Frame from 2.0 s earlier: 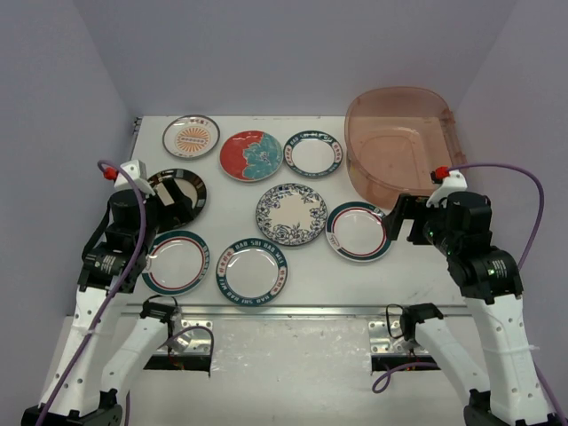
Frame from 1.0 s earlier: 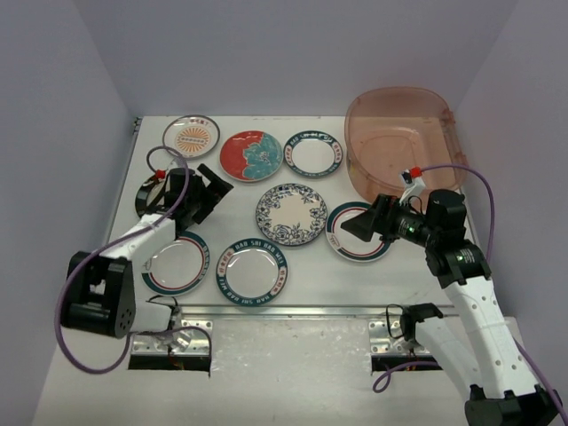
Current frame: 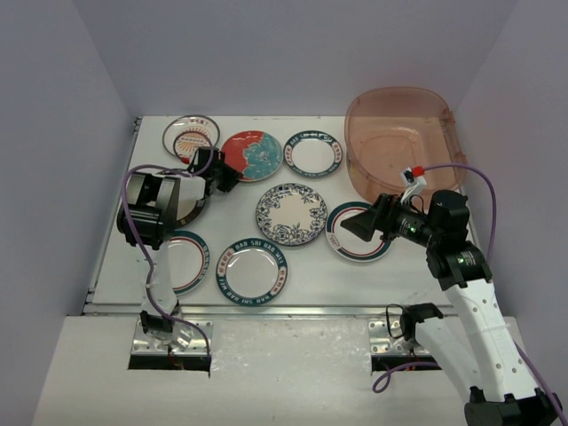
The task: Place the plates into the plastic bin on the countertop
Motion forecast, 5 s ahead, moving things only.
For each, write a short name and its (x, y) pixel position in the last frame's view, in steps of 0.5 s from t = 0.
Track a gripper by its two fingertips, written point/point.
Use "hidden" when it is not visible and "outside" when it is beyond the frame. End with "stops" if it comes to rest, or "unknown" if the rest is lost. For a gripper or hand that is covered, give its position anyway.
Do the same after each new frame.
red and teal flower plate: (251, 156) (244, 161) (256, 150) (280, 169) (317, 166) (391, 159) (393, 154) (391, 162) (388, 157) (383, 151) (383, 158)
robot's left gripper: (238, 179)/(240, 175) (229, 172)/(229, 172) (228, 166)/(228, 166) (251, 187)/(252, 186) (230, 154)/(245, 144) (217, 209)/(240, 203) (220, 212)/(242, 210) (221, 219)/(243, 217) (222, 221)/(243, 220) (222, 225)/(244, 221) (222, 221)/(244, 215)
robot's right gripper: (343, 222)/(360, 219) (343, 220)/(362, 218) (335, 168)/(355, 169) (308, 164)/(316, 166) (348, 156)/(348, 156) (429, 165)/(429, 165) (404, 163)/(405, 163) (399, 168)/(399, 168) (396, 147)/(404, 166) (384, 132)/(396, 158) (374, 154)/(386, 179)

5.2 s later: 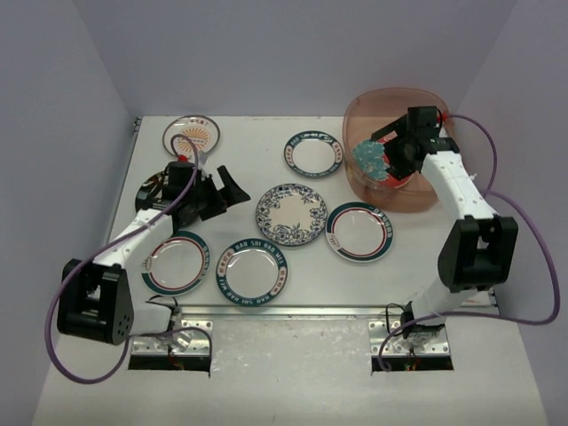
blue floral patterned plate: (291, 214) (291, 214) (292, 214) (297, 209) (305, 201) (335, 182) (375, 157) (390, 159) (387, 164) stops
robot's left gripper: (227, 208)/(249, 198) (254, 197)/(270, 192) (269, 205)/(269, 204) (253, 187)/(253, 186) (275, 189)/(276, 189) (265, 172)/(280, 167) (229, 184)/(254, 184) (232, 211)/(255, 214) (230, 219)/(253, 222) (232, 216)/(256, 216) (311, 210)/(331, 212)
robot's right gripper: (373, 140)/(387, 167) (348, 154)/(365, 157) (342, 184)/(355, 180) (337, 186)/(351, 187) (333, 187)/(344, 189) (342, 190)/(342, 190) (405, 165)/(405, 166) (401, 164)/(401, 165) (395, 150)/(402, 174) (386, 140)/(397, 168) (362, 150)/(388, 159)

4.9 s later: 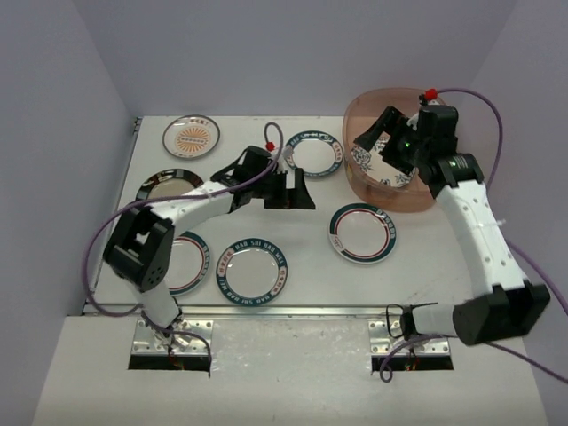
plate with green and red rings: (362, 233) (362, 233) (352, 229) (298, 186) (304, 206) (304, 206) (304, 204) (312, 190) (363, 164) (392, 149) (387, 154)
robot's left gripper: (293, 205)/(314, 207) (330, 220)/(346, 221) (330, 228)/(330, 228) (266, 180)/(266, 180) (272, 197)/(272, 197) (272, 201)/(272, 201) (276, 197)/(276, 197) (281, 176)/(284, 176) (226, 156)/(253, 147) (225, 187)/(253, 181) (231, 194)/(259, 190)
robot's right gripper: (359, 140)/(383, 156) (354, 184)/(379, 186) (346, 191)/(368, 193) (339, 201)/(357, 203) (335, 197)/(349, 201) (344, 185)/(356, 191) (335, 201)/(336, 201) (336, 196)/(336, 196) (384, 173)/(384, 173) (407, 168)/(407, 168) (395, 160)/(398, 170)

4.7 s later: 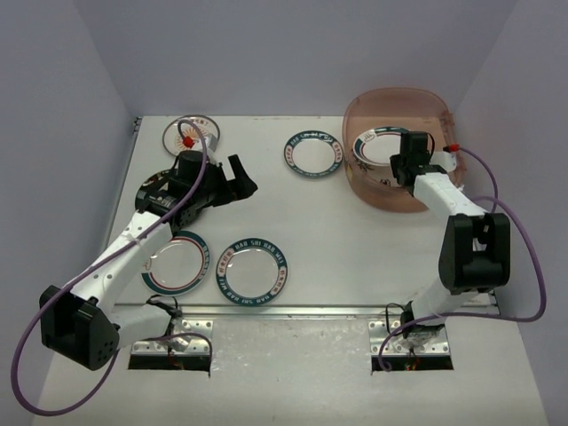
plate with green and red rings: (390, 147) (384, 160) stops
plate with green lettered rim: (313, 154) (313, 154) (313, 154) (313, 154) (309, 161) (303, 170) (307, 181) (362, 159) (393, 144) (397, 143) (391, 158)
robot's left gripper: (228, 192)/(255, 187) (238, 196)/(264, 190) (276, 165)/(297, 156) (283, 160)/(295, 152) (290, 156)/(290, 156) (259, 155)/(259, 155) (277, 181)/(277, 181) (233, 165)/(257, 160) (222, 200)/(249, 198) (223, 205)/(249, 204) (224, 212)/(249, 212)
robot's right gripper: (398, 163)/(398, 163) (394, 149)/(401, 174) (367, 126)/(384, 144) (345, 183)/(356, 185) (344, 184)/(354, 185) (341, 160)/(356, 167) (331, 172)/(331, 172) (393, 163)/(393, 163) (411, 165)/(411, 165) (412, 164)/(412, 164) (403, 162)/(403, 169)

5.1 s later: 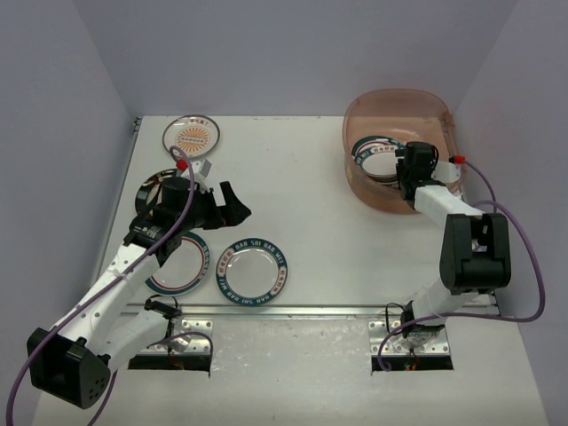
orange sunburst plate: (191, 137) (191, 137) (191, 137) (191, 137) (198, 134) (218, 126) (282, 124) (292, 151) (376, 148) (390, 142) (390, 153)
robot's left gripper: (223, 212)/(249, 212) (218, 204)/(245, 197) (172, 154)/(196, 136) (139, 151)/(158, 135) (170, 147)/(175, 142) (182, 151)/(182, 151) (250, 126)/(250, 126) (261, 147)/(261, 147) (204, 140)/(231, 134) (205, 189)/(233, 187) (207, 193)/(235, 193)
robot's right gripper: (403, 153)/(404, 172) (402, 139)/(403, 169) (364, 132)/(378, 152) (340, 207)/(348, 201) (338, 210)/(346, 202) (336, 197)/(340, 195) (324, 138)/(338, 141) (320, 155)/(320, 155) (395, 164)/(395, 164) (404, 163)/(404, 163) (398, 150)/(400, 169)

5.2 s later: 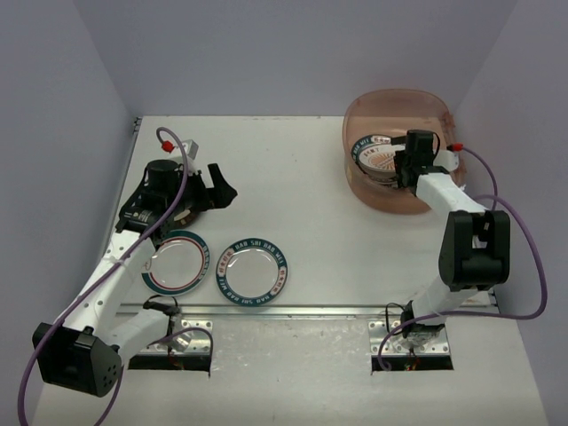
plate with green lettered rim: (252, 272) (252, 272) (252, 272) (252, 272) (256, 264) (285, 217) (372, 136) (387, 150) (386, 159) stops
robot's left gripper: (207, 193)/(235, 193) (197, 197)/(227, 193) (172, 185)/(203, 173) (158, 188)/(191, 178) (173, 190)/(205, 183) (172, 189)/(204, 183) (174, 189)/(206, 183) (179, 189)/(211, 185) (179, 190)/(210, 185) (151, 198)/(176, 178) (115, 221)/(135, 198)
robot's right gripper: (397, 143)/(401, 171) (389, 120)/(400, 147) (289, 174)/(311, 173) (278, 255)/(293, 251) (278, 260)/(279, 260) (306, 214)/(306, 214) (389, 155)/(389, 155) (402, 166)/(402, 167) (400, 138)/(401, 168) (348, 123)/(363, 146) (320, 190)/(331, 192)

